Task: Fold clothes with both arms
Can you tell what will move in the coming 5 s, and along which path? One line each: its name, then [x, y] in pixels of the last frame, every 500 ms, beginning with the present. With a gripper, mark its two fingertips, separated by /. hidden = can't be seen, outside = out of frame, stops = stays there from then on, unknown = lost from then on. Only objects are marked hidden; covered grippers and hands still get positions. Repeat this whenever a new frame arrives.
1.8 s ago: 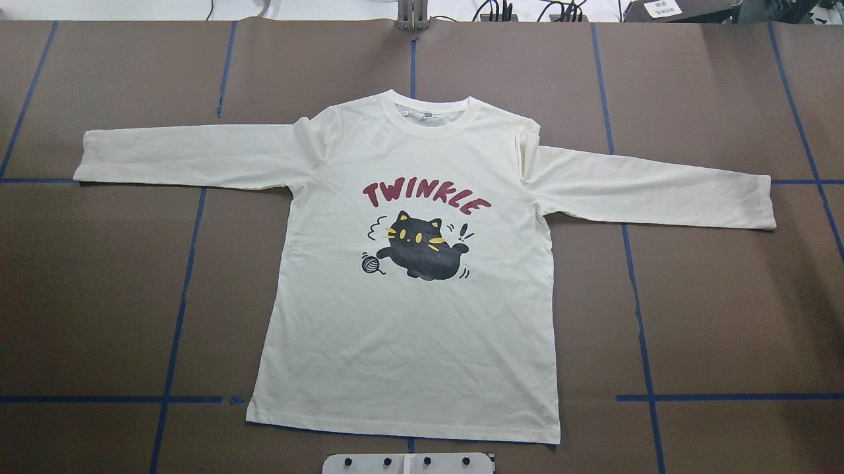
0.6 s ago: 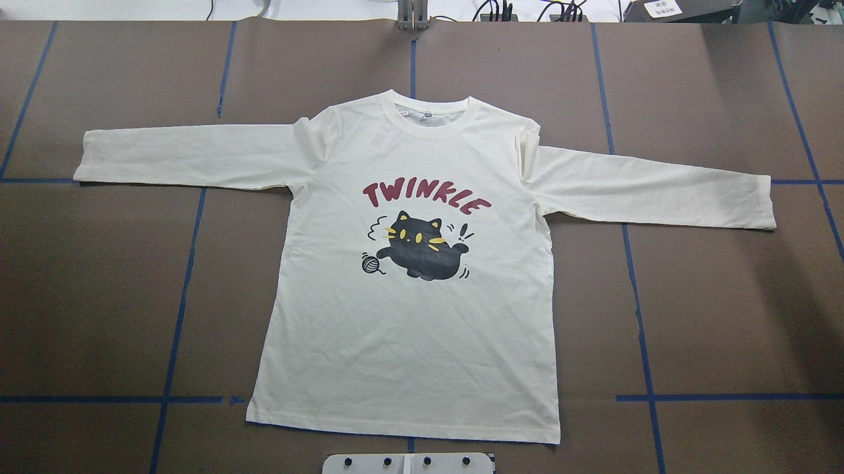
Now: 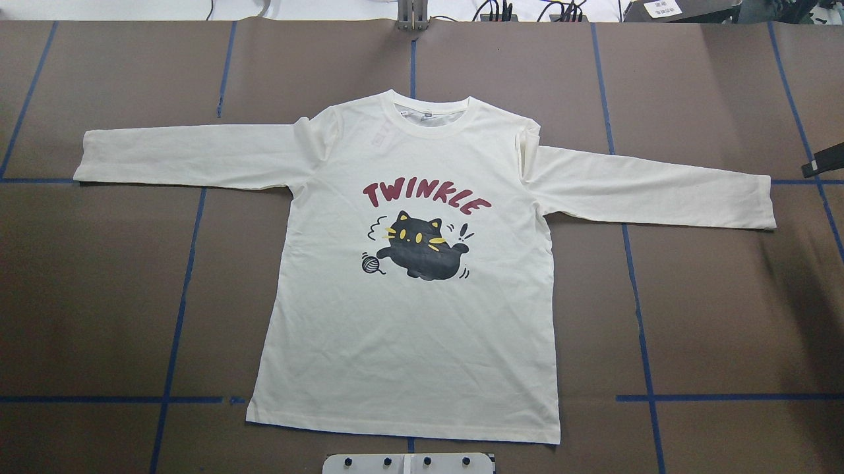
white long-sleeve shirt: [417, 258] [417, 258] [417, 258] [417, 258] [417, 258] [416, 258] [416, 258] [413, 258] [405, 258] [397, 258] [391, 263]
robot's right gripper: [807, 171]/outside [764, 188]/[807, 183] [752, 197]/[794, 193] [747, 201]/[789, 197] [748, 204]/[786, 200] [755, 205]/[770, 204] [755, 203]/[756, 202] [732, 169]/[733, 169] [623, 101]/[624, 101] [482, 75]/[483, 76] [377, 132]/[378, 132]

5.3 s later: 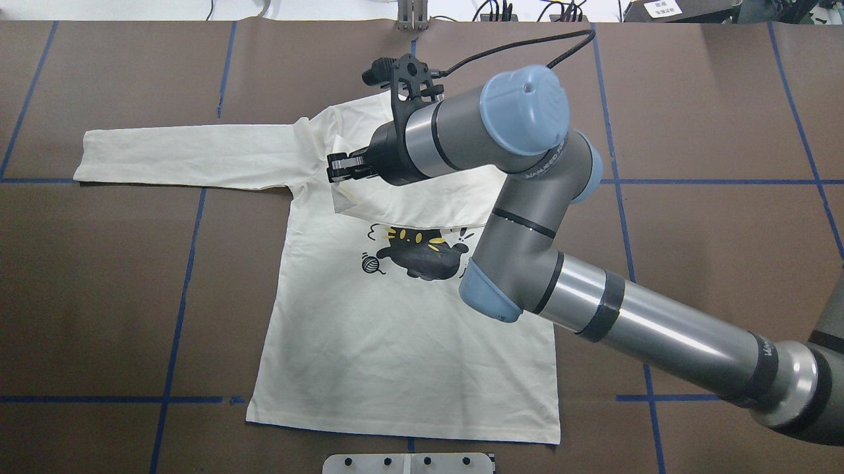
robot's left gripper: outside outside outside outside outside outside/[20, 118] [32, 126]/[80, 132] [58, 126]/[103, 130] [68, 131]/[113, 136] [69, 138]/[112, 143] [67, 142]/[108, 147]
robot's right gripper: [331, 176]/[332, 176] [322, 202]/[323, 202] [302, 232]/[303, 232] [259, 261]/[279, 256] [252, 256]/[307, 246] [387, 171]/[441, 174] [550, 122]/[601, 131] [604, 120]/[655, 125] [606, 122]/[657, 127] [603, 123]/[654, 128] [599, 124]/[650, 129]

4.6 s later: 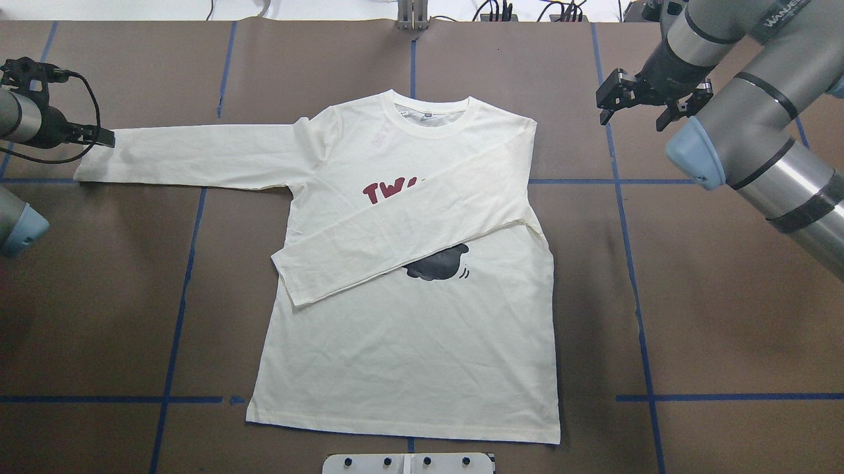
white long-sleeve shirt: [388, 267] [388, 267] [388, 267] [388, 267] [388, 267] [389, 267] [390, 267] [396, 268] [404, 270] [413, 274] [417, 276]
robot's left gripper: [69, 140]/[110, 144] [67, 143]/[107, 147] [68, 147]/[108, 151] [73, 154]/[111, 157] [79, 153]/[113, 154] [98, 147]/[113, 147] [113, 138]/[114, 138] [142, 111]/[143, 111] [250, 79]/[251, 78] [419, 123]/[420, 123] [487, 186]/[488, 185]
robot's right gripper: [601, 123]/[653, 128] [599, 124]/[650, 129] [598, 124]/[650, 129] [598, 124]/[649, 129] [597, 125]/[648, 129] [598, 126]/[649, 130] [601, 129]/[652, 133] [631, 134]/[682, 138] [709, 152]/[761, 150] [732, 157]/[784, 155] [732, 156]/[783, 154]

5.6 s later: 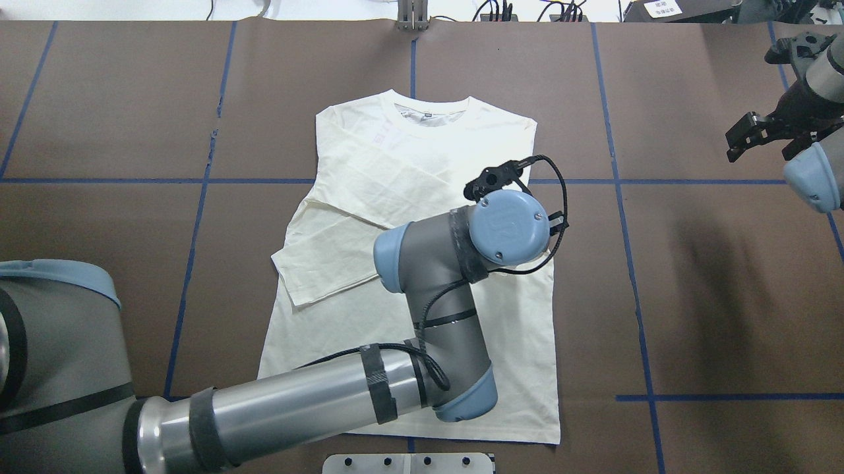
robot's left gripper: [526, 242]/[533, 239] [529, 259]/[572, 245] [465, 222]/[513, 208] [365, 184]/[415, 182] [273, 186]/[323, 195] [263, 191]/[314, 200] [265, 193]/[316, 201] [266, 194]/[317, 202] [268, 195]/[318, 203] [270, 197]/[321, 205] [273, 265]/[324, 259]
robot's right gripper: [731, 158]/[782, 156] [717, 149]/[768, 147] [696, 155]/[748, 157] [650, 214]/[700, 223] [583, 302]/[632, 314] [551, 393]/[604, 405] [535, 413]/[586, 423] [529, 419]/[575, 428] [540, 425]/[559, 428] [545, 428]/[546, 429] [541, 412]/[542, 412]

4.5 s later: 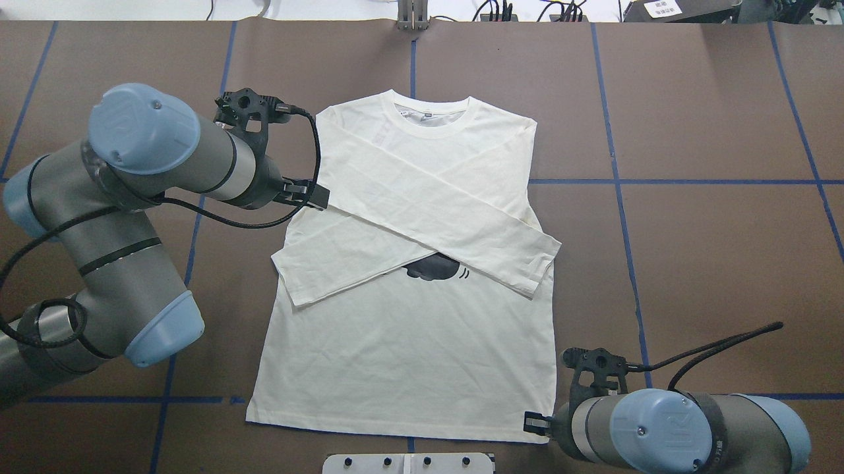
white long-sleeve shirt: [417, 276] [417, 276] [415, 275] [415, 275] [415, 275] [415, 275] [415, 275] [415, 275] [415, 275] [415, 278] [417, 297]
robot's left gripper: [270, 197]/[321, 204] [273, 263]/[324, 257] [253, 347]/[303, 337] [237, 383]/[279, 372] [232, 397]/[274, 387] [239, 409]/[277, 399] [242, 409]/[274, 401] [253, 406]/[264, 403] [258, 405]/[259, 405] [253, 410]/[254, 410] [269, 434]/[270, 434]
robot's right gripper: [545, 428]/[547, 429] [541, 412]/[542, 412] [541, 403]/[542, 403] [541, 397]/[542, 397] [541, 396]/[542, 397] [542, 397]/[543, 397] [541, 397]/[543, 397] [542, 397]/[543, 397] [542, 396]/[543, 397] [546, 395]/[548, 395] [557, 422]/[559, 422]

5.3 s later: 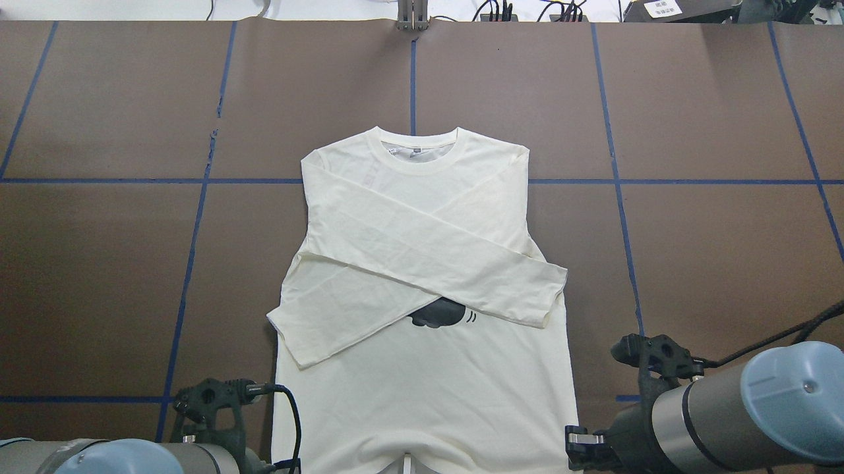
white long-sleeve shirt: [421, 320] [426, 329] [426, 301] [426, 264] [424, 250] [420, 240] [419, 234] stops
robot's left gripper: [274, 472]/[275, 472] outside [282, 377]/[282, 377] [267, 305]/[268, 305] [267, 262]/[268, 262] [269, 197]/[269, 197] [276, 173]/[277, 173] [278, 168]/[278, 168] [283, 166]/[284, 166] [273, 164]/[296, 163] [265, 153]/[315, 155]
robot's right gripper: [572, 461]/[573, 461] outside [579, 381]/[580, 382] [579, 276]/[580, 276] [563, 212]/[564, 213] [549, 176]/[551, 177] [546, 164]/[547, 164] [546, 163]/[547, 163] [544, 162]/[545, 162] [534, 156]/[555, 166] [523, 174]/[568, 191]

